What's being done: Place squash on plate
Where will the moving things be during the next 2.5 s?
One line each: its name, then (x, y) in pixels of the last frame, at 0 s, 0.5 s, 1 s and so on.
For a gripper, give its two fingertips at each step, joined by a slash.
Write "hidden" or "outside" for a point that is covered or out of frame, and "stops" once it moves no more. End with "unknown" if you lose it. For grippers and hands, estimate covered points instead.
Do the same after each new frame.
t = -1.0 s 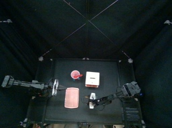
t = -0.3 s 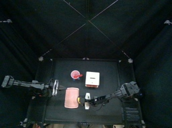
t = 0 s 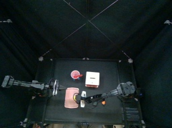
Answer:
robot's right gripper: (76, 102)/(77, 96) (73, 102)/(74, 96) (72, 102)/(73, 96) (72, 101)/(74, 95) (73, 101)/(74, 95) (73, 100)/(74, 94)

